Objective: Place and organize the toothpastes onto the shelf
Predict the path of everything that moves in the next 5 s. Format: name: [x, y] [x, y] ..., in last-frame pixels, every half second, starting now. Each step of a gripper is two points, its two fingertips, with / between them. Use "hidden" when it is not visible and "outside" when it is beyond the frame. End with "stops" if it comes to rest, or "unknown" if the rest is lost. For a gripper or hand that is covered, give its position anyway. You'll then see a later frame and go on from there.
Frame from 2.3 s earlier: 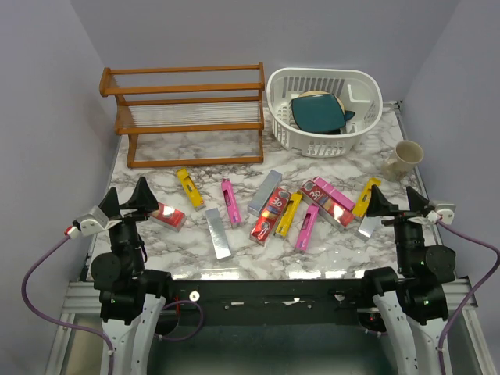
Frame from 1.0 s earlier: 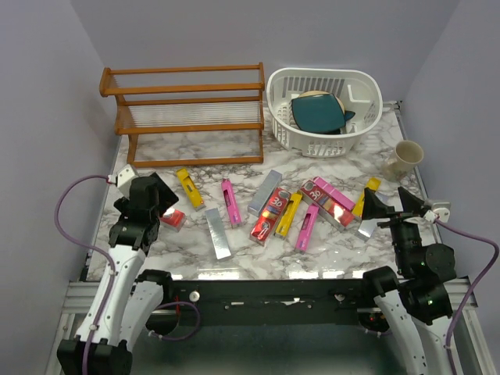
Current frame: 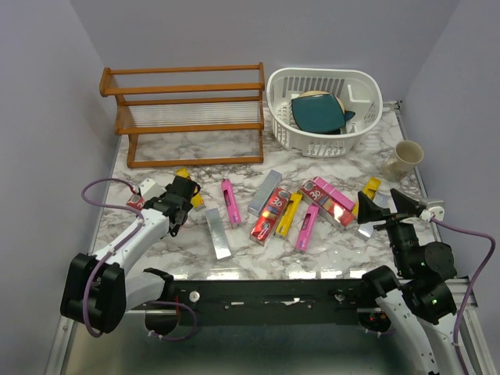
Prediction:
red toothpaste box: [157, 212] [157, 212] [158, 210] [160, 192] [159, 182] [157, 177] [148, 162] [149, 157] stops
robot's left gripper: [161, 227]/[179, 209] [164, 229]/[179, 213] [164, 225]/[175, 215] [164, 211]/[178, 203] [157, 193]/[173, 190] [154, 192]/[169, 190] [144, 179]/[158, 178] [139, 169]/[155, 169] [139, 163]/[155, 163] [134, 164]/[158, 165] [135, 170]/[157, 171]

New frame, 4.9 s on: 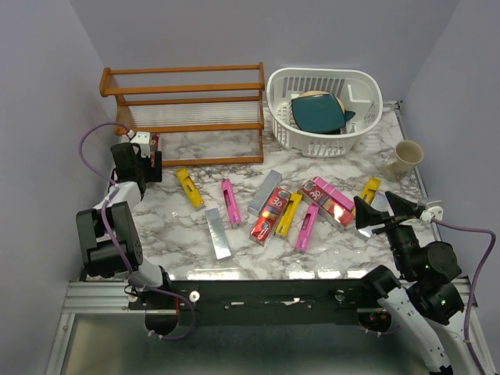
red toothpaste box: [149, 154] [148, 153] [146, 152] [143, 152] [142, 151] stops
robot's left gripper: [134, 168]/[157, 169] [140, 174]/[155, 175] [138, 170]/[153, 171] [135, 165]/[150, 166] [132, 170]/[149, 171] [126, 168]/[145, 169] [128, 168]/[144, 167] [128, 166]/[144, 166] [124, 164]/[146, 163] [114, 161]/[140, 158] [161, 150]/[188, 151]

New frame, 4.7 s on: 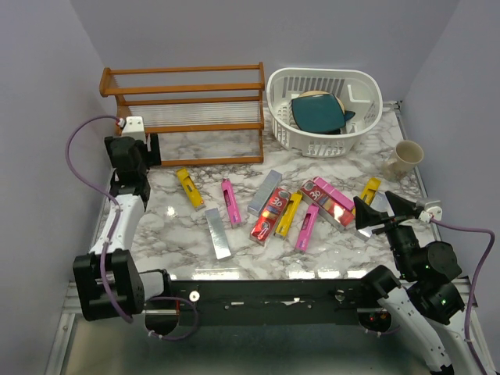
red toothpaste box: [270, 215] [270, 215] [270, 215] [270, 215] [270, 215] [270, 215] [270, 213] [266, 204] [226, 187] [178, 183] [170, 176]
robot's left gripper: [123, 149]/[150, 147] [193, 161]/[220, 166] [245, 220]/[270, 231] [247, 235]/[271, 243] [247, 231]/[270, 239] [252, 228]/[270, 235] [255, 230]/[269, 237] [251, 224]/[265, 230] [215, 206]/[231, 208] [171, 188]/[188, 187] [165, 180]/[180, 179]

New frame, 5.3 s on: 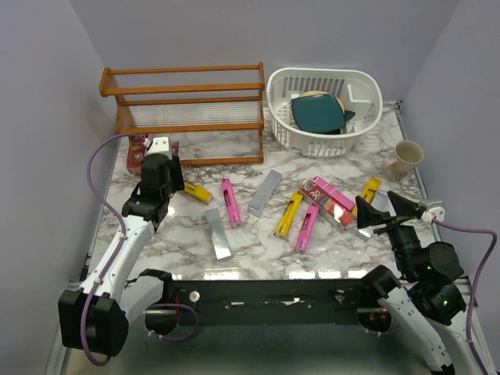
red toothpaste box: [167, 171] [162, 165] [164, 159] [165, 155] [163, 153] [160, 152] [156, 151] stops
robot's left gripper: [163, 175]/[178, 174] [158, 169]/[173, 167] [158, 166]/[177, 164] [154, 166]/[176, 162] [156, 172]/[176, 168] [156, 171]/[171, 169] [148, 167]/[163, 164] [143, 165]/[164, 160] [158, 170]/[176, 165] [164, 178]/[181, 175] [155, 172]/[172, 169]

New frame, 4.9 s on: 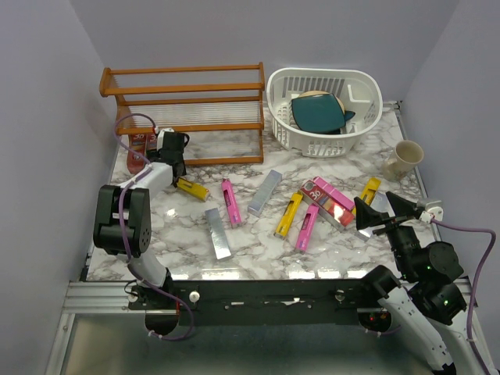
yellow toothpaste box: [187, 185] [187, 185] [187, 185] [187, 185] [187, 186] [187, 186] [188, 189] [198, 200] [204, 208] stops
robot's left gripper: [157, 174]/[174, 171] [148, 171]/[164, 167] [146, 169]/[158, 166] [146, 169]/[158, 165] [142, 168]/[160, 161] [167, 169]/[189, 165] [186, 184]/[207, 181] [200, 203]/[222, 201] [180, 183]/[207, 181] [148, 186]/[178, 183] [147, 187]/[176, 184]
robot's right gripper: [356, 196]/[386, 191] [356, 196]/[386, 191] [356, 196]/[386, 191] [356, 196]/[386, 191] [356, 196]/[386, 191] [356, 197]/[386, 191] [356, 197]/[386, 191] [356, 197]/[385, 191] [348, 189]/[378, 178] [309, 187]/[336, 178] [304, 189]/[328, 181]

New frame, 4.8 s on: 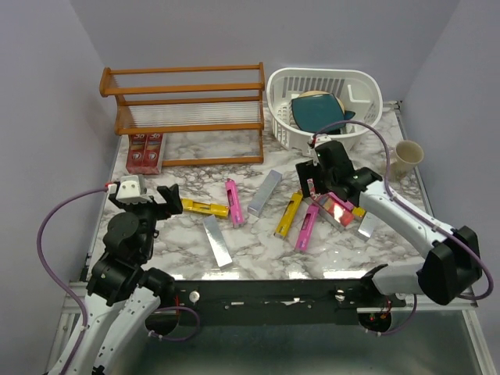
red toothpaste box: [327, 204] [327, 204] [324, 216] [323, 217] [321, 218] [321, 218] [319, 217] [316, 220] [313, 220] stops
pink toothpaste box: [307, 228] [307, 228] [302, 235] stops
robot's left gripper: [147, 187]/[176, 184] [148, 186]/[178, 184] [153, 186]/[182, 184] [154, 186]/[183, 185] [159, 186]/[188, 186] [183, 186]/[209, 190] [248, 204]/[272, 216] [294, 211]/[321, 226] [303, 227]/[326, 243] [299, 233]/[318, 249] [295, 231]/[313, 245]
robot's right gripper: [304, 187]/[329, 179] [303, 195]/[322, 189] [300, 206]/[320, 200] [300, 209]/[317, 203] [303, 203]/[319, 200] [306, 201]/[323, 201] [307, 192]/[324, 196] [304, 194]/[320, 200] [303, 195]/[319, 202] [302, 196]/[317, 203] [299, 194]/[314, 202]

